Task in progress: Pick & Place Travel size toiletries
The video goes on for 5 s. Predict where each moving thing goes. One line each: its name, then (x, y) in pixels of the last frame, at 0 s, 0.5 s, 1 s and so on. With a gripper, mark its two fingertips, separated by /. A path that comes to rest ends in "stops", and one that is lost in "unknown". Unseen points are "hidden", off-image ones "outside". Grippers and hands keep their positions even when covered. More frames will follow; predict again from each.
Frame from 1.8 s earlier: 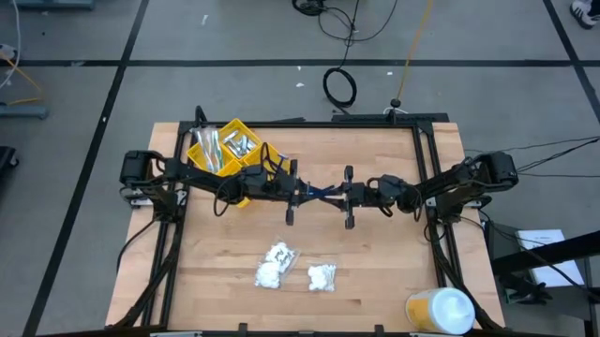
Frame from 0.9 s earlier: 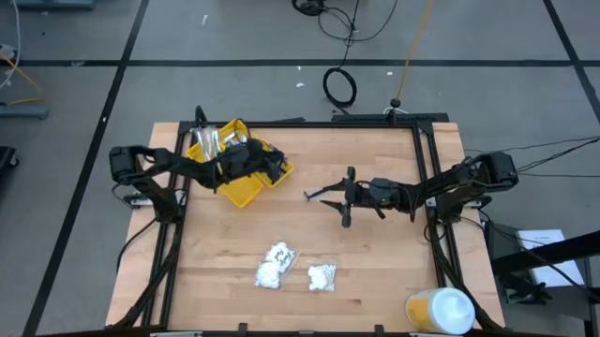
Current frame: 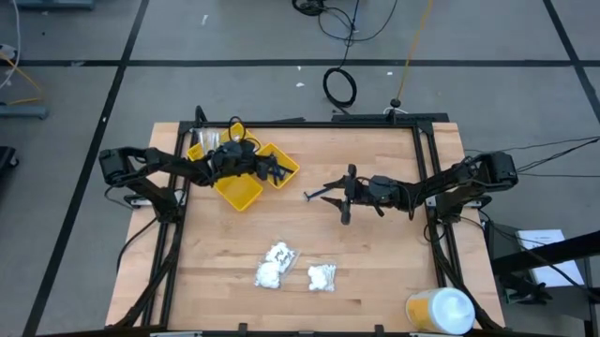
robot's left gripper: (271, 159)/(276, 162) (280, 154)/(285, 162) (291, 158)/(293, 168) (292, 163)/(295, 173) (292, 163)/(294, 174) (292, 163)/(294, 174) (292, 164)/(295, 175) (294, 167)/(295, 178) (299, 175)/(300, 189) (310, 182)/(310, 197) (323, 188)/(322, 203)
robot's right gripper: (320, 197)/(322, 186) (326, 187)/(329, 178) (313, 199)/(314, 190) (329, 205)/(330, 198) (332, 203)/(332, 197) (331, 201)/(331, 200) (313, 200)/(312, 199) (320, 188)/(320, 187) (323, 190)/(323, 188) (318, 196)/(318, 194) (317, 196)/(317, 195)

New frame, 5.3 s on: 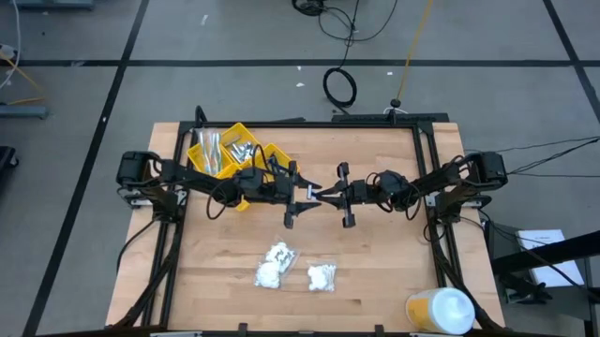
blue disposable razor: (321, 193) (306, 183) (292, 173) (277, 164) (277, 164) (277, 166) (277, 166) (276, 166) hidden hidden (278, 161)
robot's left gripper: (323, 188)/(322, 203) (323, 192)/(322, 202) (320, 190)/(320, 192) (290, 164)/(290, 165) (283, 160)/(284, 161) (277, 159)/(280, 161) (275, 156)/(283, 163) (271, 158)/(279, 165) (282, 157)/(288, 164) (286, 192)/(287, 199) (285, 178)/(289, 184)

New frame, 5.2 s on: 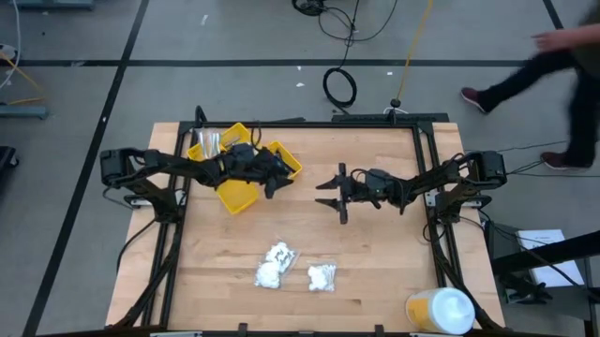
yellow plastic bin: (281, 163) (281, 164) (281, 164) (276, 168) (271, 171) stops
bag of cotton balls: (322, 277) (322, 277) (322, 277) (322, 277) (322, 277) (322, 277) (322, 276) (324, 273) (325, 270) (329, 244) (332, 207)
robot's left gripper: (290, 174)/(293, 182) (282, 153)/(286, 165) (273, 156)/(277, 169) (272, 155)/(277, 168) (272, 156)/(277, 168) (270, 157)/(276, 169) (272, 158)/(278, 169) (276, 158)/(282, 168) (275, 159)/(282, 169) (275, 160)/(282, 171) (295, 173)/(299, 184)
robot's right gripper: (314, 199)/(314, 189) (312, 169)/(316, 161) (299, 156)/(303, 148) (294, 169)/(296, 161) (290, 176)/(291, 167) (309, 228)/(308, 217) (323, 279)/(320, 262) (326, 276)/(324, 264) (325, 266)/(324, 263) (326, 248)/(326, 248) (332, 201)/(332, 201)

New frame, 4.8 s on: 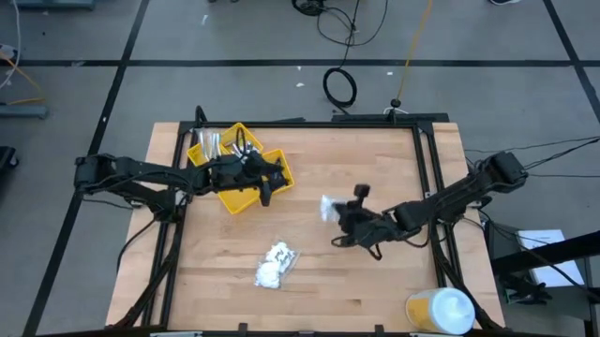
bag of cotton balls: (333, 209) (332, 204) (331, 204) (330, 204) (301, 196) (265, 186) (232, 187) (227, 189) stops
robot's left gripper: (282, 168)/(287, 179) (308, 178)/(311, 186) (327, 191)/(329, 203) (327, 191)/(328, 197) (324, 187)/(325, 188) (278, 172)/(278, 172) (233, 174)/(233, 174) (227, 175)/(230, 177) (226, 160)/(238, 167) (239, 163)/(247, 171) (243, 163)/(252, 172)
robot's right gripper: (332, 207)/(332, 207) (331, 201)/(331, 201) (331, 200)/(331, 200) (331, 200)/(331, 200) (326, 212)/(328, 205) (325, 221)/(331, 203) (325, 220)/(331, 203) (325, 220)/(330, 203) (325, 221)/(330, 204) (303, 250)/(303, 234) (292, 258)/(291, 242)

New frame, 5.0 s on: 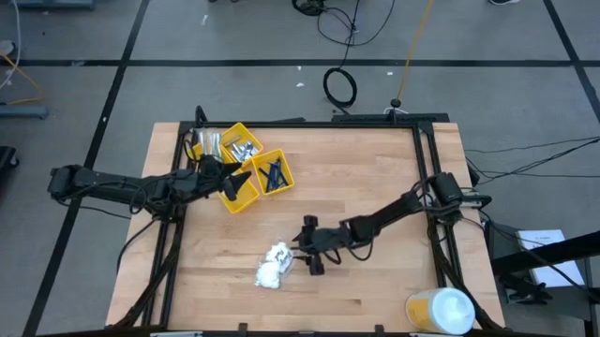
bag of cotton balls: (281, 256) (281, 256) (281, 254) (293, 239) (301, 225) (300, 202) (296, 198) (296, 198) (286, 190) (258, 183) (234, 189)
robot's left gripper: (243, 163)/(252, 172) (243, 163)/(251, 172) (243, 163)/(251, 172) (243, 164)/(251, 172) (264, 184)/(268, 198) (280, 192)/(283, 211) (282, 191)/(285, 208) (283, 196)/(284, 203) (282, 192)/(282, 193) (249, 177)/(249, 177) (223, 186)/(223, 186)
robot's right gripper: (292, 258)/(291, 242) (296, 255)/(295, 247) (296, 250)/(296, 250) (301, 237)/(301, 237) (308, 219)/(308, 219) (309, 198)/(309, 198) (303, 199)/(303, 199) (303, 198)/(303, 198) (304, 199)/(304, 199) (306, 211)/(309, 203) (306, 211)/(309, 202)

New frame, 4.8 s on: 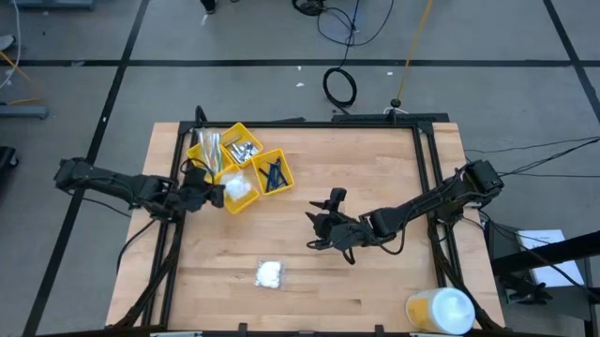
bag of cotton balls: (269, 274) (269, 274) (269, 274) (269, 274) (269, 274) (269, 274) (270, 271) (272, 267) (279, 253) (286, 240) (291, 232)
robot's left gripper: (227, 186)/(227, 186) (219, 191)/(219, 191) (223, 190)/(226, 191) (224, 179)/(234, 187) (241, 172)/(248, 185) (245, 175)/(252, 187) (244, 174)/(252, 187) (244, 174)/(252, 187) (257, 194)/(263, 208) (280, 215)/(279, 232) (280, 211)/(280, 228)
robot's right gripper: (306, 212)/(309, 202) (306, 211)/(309, 202) (306, 211)/(309, 202) (298, 229)/(300, 218) (286, 268)/(284, 253) (283, 273)/(281, 259) (284, 263)/(284, 260) (282, 255)/(282, 255) (295, 229)/(295, 229) (296, 223)/(296, 223) (291, 220)/(291, 220)

